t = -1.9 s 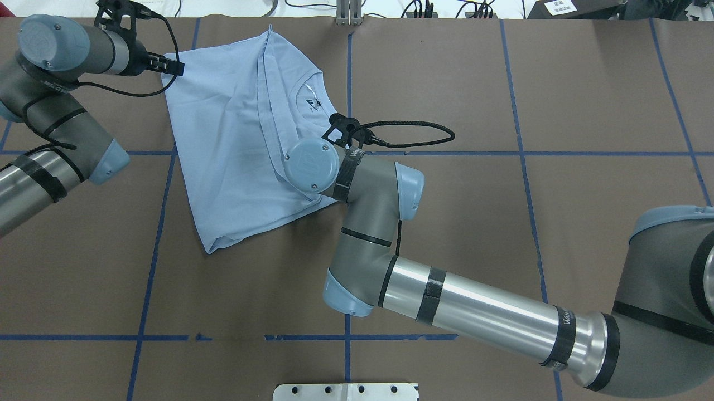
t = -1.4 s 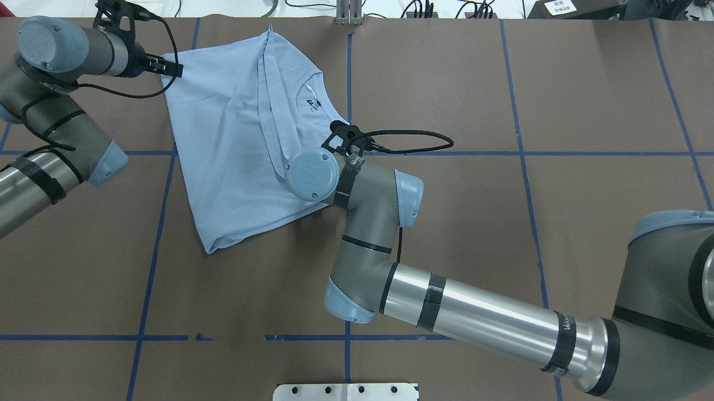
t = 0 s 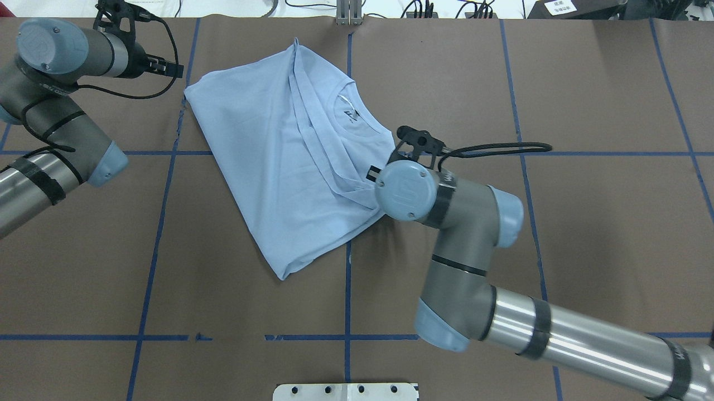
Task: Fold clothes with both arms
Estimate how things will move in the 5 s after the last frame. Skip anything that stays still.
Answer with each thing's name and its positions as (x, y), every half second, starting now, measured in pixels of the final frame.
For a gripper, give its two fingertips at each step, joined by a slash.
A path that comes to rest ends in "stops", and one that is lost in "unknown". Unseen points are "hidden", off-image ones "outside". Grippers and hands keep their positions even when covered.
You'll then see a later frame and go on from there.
light blue T-shirt: (297, 159) (336, 189) (349, 218) (350, 222) stops
robot's right gripper: (393, 185)/(395, 186) (430, 240)/(432, 241) (421, 295)/(423, 296) (406, 304)/(427, 309) (381, 305)/(424, 310) (383, 306)/(411, 305) (391, 303)/(409, 301) (397, 296)/(411, 296) (403, 295)/(404, 295) (412, 287)/(412, 287) (444, 304)/(444, 304)

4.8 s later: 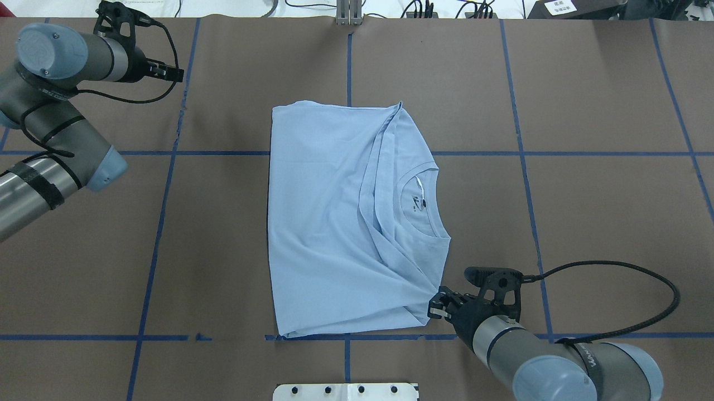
robot's left gripper: (144, 62)/(181, 74) (144, 63)/(181, 74) (148, 64)/(185, 75) (161, 91)/(197, 97) (204, 195)/(238, 192) (246, 287)/(275, 276) (268, 325)/(291, 313) (284, 341)/(308, 329) (285, 343)/(309, 331) (286, 343)/(308, 332) (292, 345)/(304, 340)
robot's right gripper: (438, 292)/(438, 292) (442, 323)/(442, 323) (438, 329)/(445, 331) (424, 297)/(462, 305) (422, 281)/(458, 294) stops

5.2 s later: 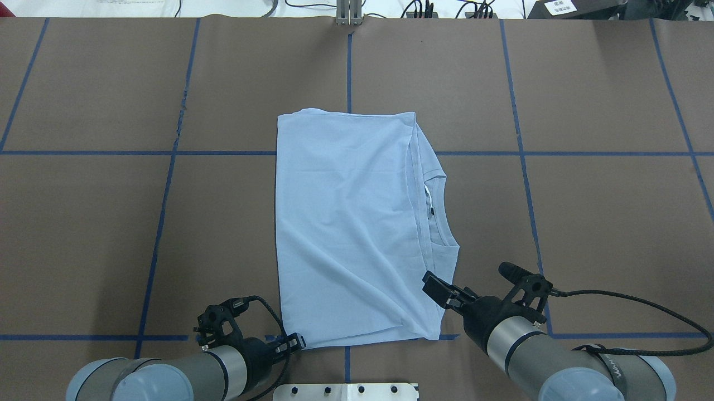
robot's left gripper: (292, 346)/(304, 340) (292, 345)/(305, 339) (292, 343)/(303, 338) (295, 337)/(296, 336) (295, 338)/(296, 338) (296, 339)/(296, 339) (297, 340)/(297, 339) (297, 340)/(298, 339) (296, 340)/(297, 339) (298, 340)/(299, 339) (281, 335)/(282, 335)
robot's right gripper: (425, 276)/(459, 290) (424, 276)/(459, 290) (425, 276)/(459, 291) (418, 277)/(446, 296) (425, 287)/(454, 308) (416, 292)/(445, 313) (419, 294)/(446, 313) (421, 296)/(444, 312) (421, 299)/(437, 310) (428, 305)/(429, 305) (426, 297)/(427, 298)

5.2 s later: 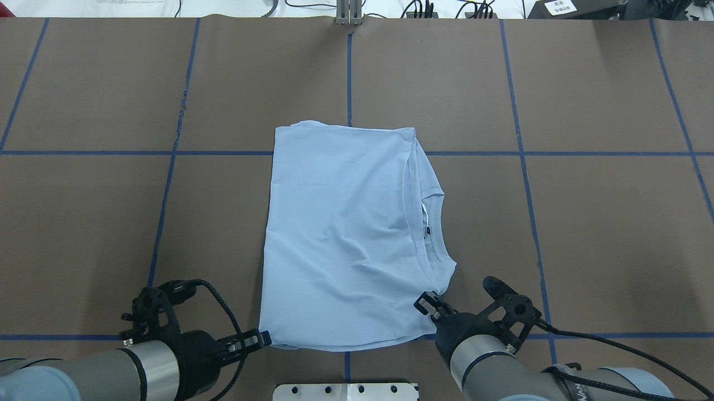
light blue T-shirt: (353, 239) (345, 268) (342, 266) (345, 245) (345, 239) (345, 234) (346, 230) (348, 226) stops
robot's left gripper: (268, 337)/(269, 337) (245, 358)/(246, 358) (253, 335)/(254, 335) (270, 275)/(272, 274) (265, 223)/(266, 223) (253, 172)/(254, 172) (260, 169)/(261, 169) (261, 171)/(262, 171) (261, 171)/(262, 171) (250, 173)/(277, 171) (244, 176)/(286, 173)
robot's right gripper: (430, 297)/(431, 298) (448, 306)/(449, 307) (425, 288)/(426, 289) (418, 239)/(419, 240) (409, 207)/(409, 207) (409, 201)/(409, 201) (408, 200)/(409, 200) (401, 184)/(401, 184) (410, 174)/(411, 175) (387, 169)/(408, 179) (368, 193)/(408, 203)

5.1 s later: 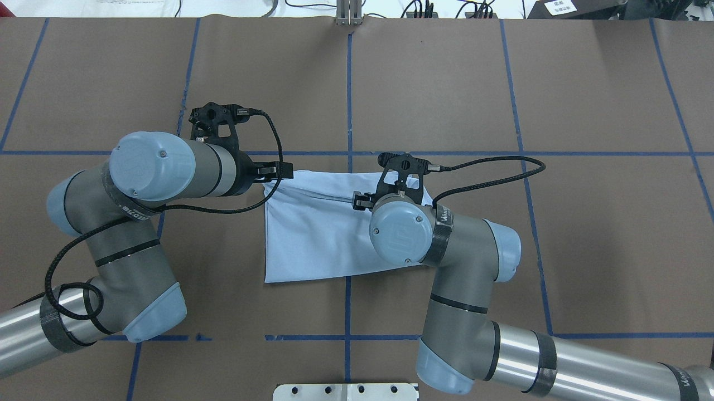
robot's left gripper: (244, 176)/(286, 173) (244, 176)/(286, 173) (244, 176)/(286, 173) (244, 176)/(286, 173) (245, 180)/(287, 177) (250, 197)/(291, 195) (261, 196)/(300, 195) (255, 166)/(294, 164) (242, 126)/(280, 125) (229, 116)/(267, 119) (227, 116)/(264, 119)
robot's right gripper: (368, 197)/(409, 205) (374, 207)/(414, 209) (379, 206)/(419, 205) (402, 173)/(441, 172) (392, 151)/(432, 151) (387, 145)/(428, 146) (388, 143)/(429, 144) (389, 141)/(429, 142) (378, 143)/(420, 145) (358, 176)/(400, 177) (362, 189)/(403, 189)

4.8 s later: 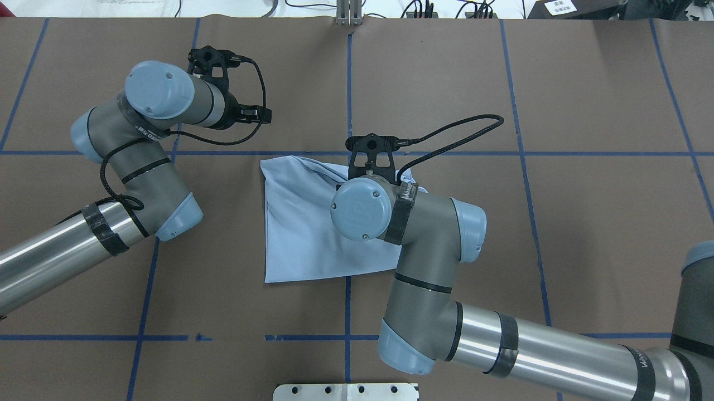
robot's right gripper: (358, 187)/(399, 187) (371, 193)/(399, 193) (371, 201)/(394, 201) (376, 203)/(394, 203) (385, 196)/(386, 196) (402, 165)/(402, 165) (390, 148)/(405, 148) (359, 146)/(399, 146) (364, 180)/(401, 180) (369, 190)/(395, 190) (369, 197)/(391, 198)

